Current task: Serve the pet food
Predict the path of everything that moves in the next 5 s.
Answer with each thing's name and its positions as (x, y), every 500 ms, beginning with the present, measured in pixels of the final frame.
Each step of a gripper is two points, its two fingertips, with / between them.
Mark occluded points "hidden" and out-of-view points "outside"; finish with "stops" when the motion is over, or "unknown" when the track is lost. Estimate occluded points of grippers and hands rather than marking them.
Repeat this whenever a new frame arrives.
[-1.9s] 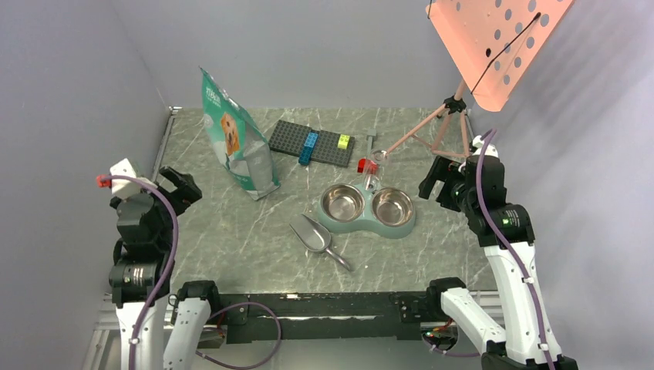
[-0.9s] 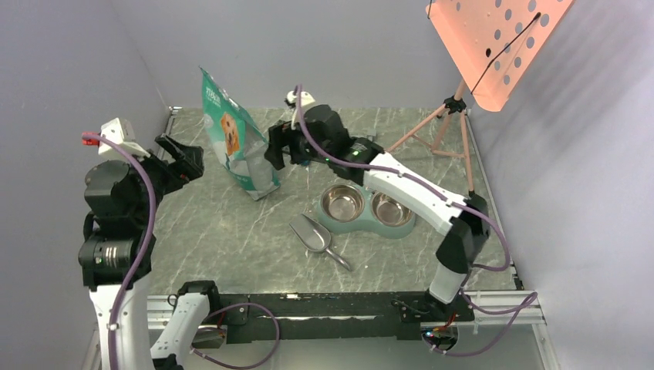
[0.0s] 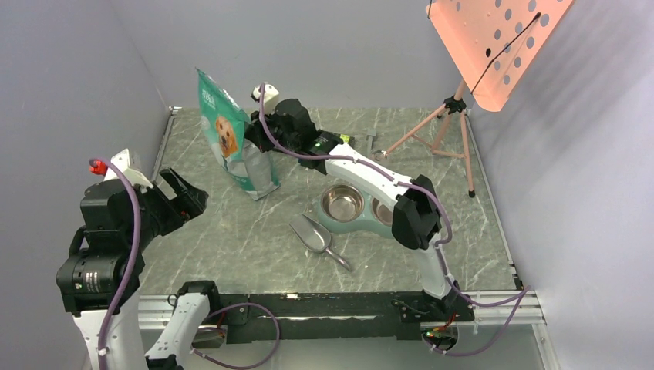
teal pet food bag: (237, 143) (252, 153) (267, 179) (270, 191) stops
metal scoop: (318, 239) (318, 239) (322, 243) (325, 247) stops
robot's left gripper: (175, 209)/(205, 193) (192, 193)/(212, 174) (216, 185)/(225, 164) (227, 183)/(237, 164) (244, 154)/(252, 147) (239, 157)/(250, 149) (248, 154)/(255, 149) (251, 152)/(255, 149) (252, 151)/(252, 151) (249, 153)/(249, 153) (246, 154)/(247, 154)
robot's right gripper: (246, 136)/(246, 136) (258, 151)/(258, 151) (274, 188)/(274, 188) (274, 203)/(274, 203) (263, 189)/(270, 180) (256, 144)/(259, 142) (258, 156)/(259, 156) (261, 155)/(264, 154) (257, 158)/(261, 157) stops

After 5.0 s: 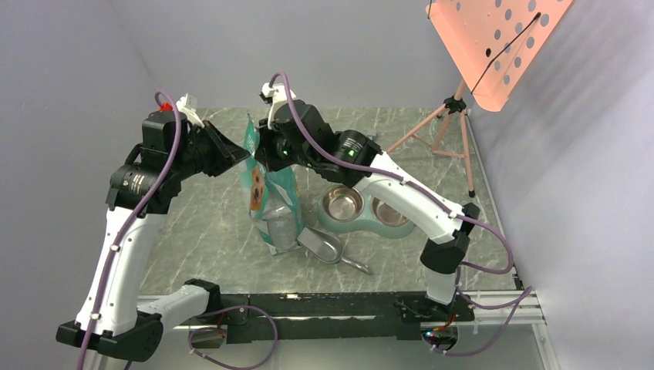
robot's left gripper: (247, 154)/(248, 153) (240, 159)/(253, 148) (245, 157)/(258, 146) (251, 154)/(258, 149) (255, 153)/(258, 152) (248, 159)/(259, 151) (252, 158)/(260, 152) (264, 150)/(265, 150) (260, 153)/(264, 150) (261, 153)/(269, 149) (266, 147)/(266, 147)
robot's right gripper: (257, 155)/(257, 155) (258, 155)/(258, 155) (258, 155)/(258, 155) (259, 155)/(259, 155) (264, 155)/(264, 155) (264, 155)/(264, 155) (266, 156)/(266, 156) (266, 157)/(269, 155) (267, 155)/(267, 155) stops

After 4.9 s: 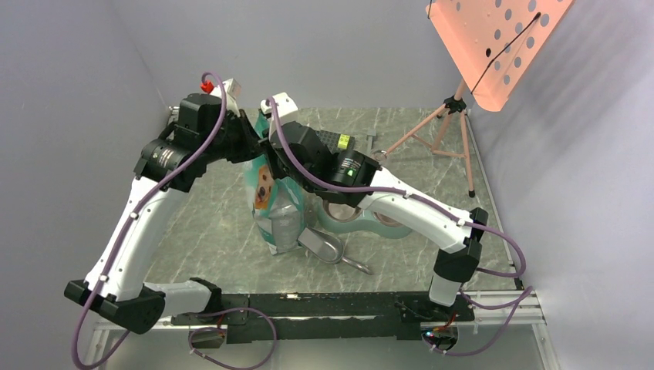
robot's left gripper: (265, 147)/(266, 147) (253, 152)/(253, 152) (251, 154)/(251, 154) (261, 149)/(261, 149) (262, 150)/(262, 150) (262, 152)/(264, 151) (265, 150)/(265, 150) (254, 154)/(254, 154) (250, 151)/(250, 151) (259, 148)/(259, 148) (260, 149)/(260, 149)
robot's right gripper: (268, 153)/(268, 153) (272, 147)/(272, 147) (264, 148)/(273, 144) (259, 148)/(269, 146) (266, 148)/(268, 147) (265, 149)/(265, 149) (265, 147)/(265, 147) (276, 153)/(276, 153) (273, 145)/(287, 143) (252, 143)/(262, 141) (264, 147)/(269, 146)

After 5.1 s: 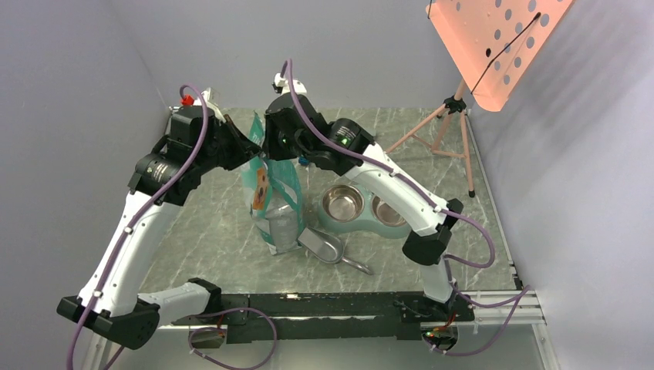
teal pet food bag: (273, 193) (272, 193) (271, 192) (272, 193) (271, 193) (271, 193) (269, 195) (217, 198) (206, 216) (206, 222) (208, 224)
robot's left gripper: (260, 149)/(260, 149) (255, 154)/(255, 154) (237, 154)/(240, 152) (239, 154)/(258, 143) (256, 148)/(256, 148) (253, 151)/(253, 151) (255, 162)/(255, 162) (189, 157)/(189, 157) (214, 183)/(214, 183) (210, 180)/(221, 180) (221, 185)/(221, 185)
robot's right gripper: (265, 147)/(270, 146) (273, 148)/(273, 148) (269, 147)/(269, 147) (263, 149)/(263, 149) (266, 149)/(269, 149) (266, 155)/(266, 155) (257, 157)/(257, 157) (219, 155)/(219, 155) (255, 192)/(255, 192) (244, 197)/(244, 197) (259, 201)/(260, 201)

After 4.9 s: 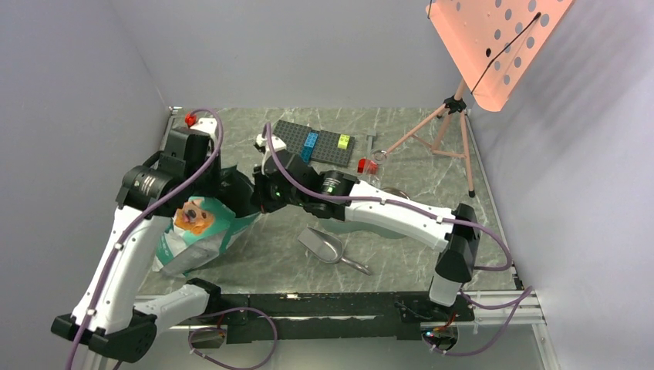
teal pet food bag: (206, 224) (222, 228) (222, 228) (222, 228) (223, 228) (227, 231) (232, 236) (229, 236) (232, 236) (230, 236) (222, 235)
metal scoop: (328, 248) (328, 248) (328, 248) (328, 248) (328, 248) (330, 239) (333, 229) (321, 235) (292, 228) (269, 221) (252, 218)
robot's left gripper: (217, 183)/(217, 183) (249, 194)/(249, 194) (251, 193)/(251, 193) (251, 194)/(251, 194) (253, 195)/(253, 195) (259, 202)/(259, 202) (267, 212)/(267, 212) (269, 211)/(269, 211) (278, 210)/(278, 210) (275, 210)/(275, 210) (255, 206)/(255, 206)
robot's right gripper: (253, 199)/(253, 199) (310, 208)/(337, 194) (347, 255)/(371, 254) (340, 265)/(356, 265) (344, 266)/(351, 269) (341, 259)/(344, 260) (351, 243)/(356, 241) (351, 253)/(356, 250) (321, 241)/(326, 238) (278, 232)/(282, 231) (262, 230)/(265, 229)

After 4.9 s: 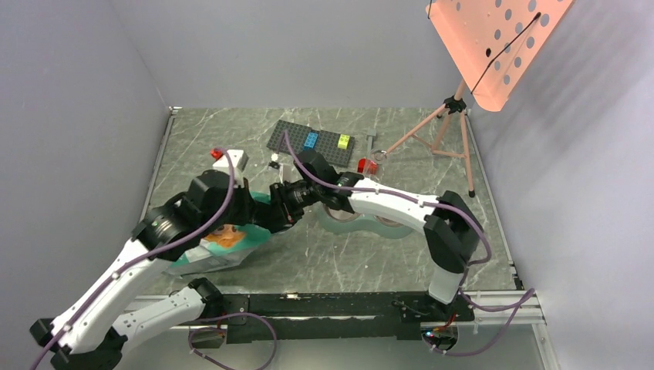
metal scoop: (251, 218) (262, 218) (280, 214) (286, 213) (290, 212) (302, 210) (326, 207) (349, 205) (361, 208) (357, 208) (355, 208)
brown kibble: hidden hidden (273, 213) (280, 212) (284, 211) (297, 208) (322, 205) (344, 203) (357, 206) (352, 207) (347, 207)
robot's left gripper: (258, 206)/(258, 206) (253, 208)/(253, 208) (257, 203)/(257, 203) (258, 200)/(258, 200) (258, 199)/(258, 199) (255, 195)/(255, 195) (250, 189)/(250, 189) (239, 187)/(239, 187) (248, 192)/(248, 192) stops
robot's right gripper: (263, 230)/(266, 229) (272, 234)/(276, 233) (305, 223)/(307, 223) (312, 224)/(314, 224) (318, 226)/(320, 226) (329, 226)/(331, 227) (353, 229)/(354, 230) (369, 227)/(372, 229) (374, 227)/(378, 229) (367, 226)/(372, 228) (369, 221)/(374, 223)

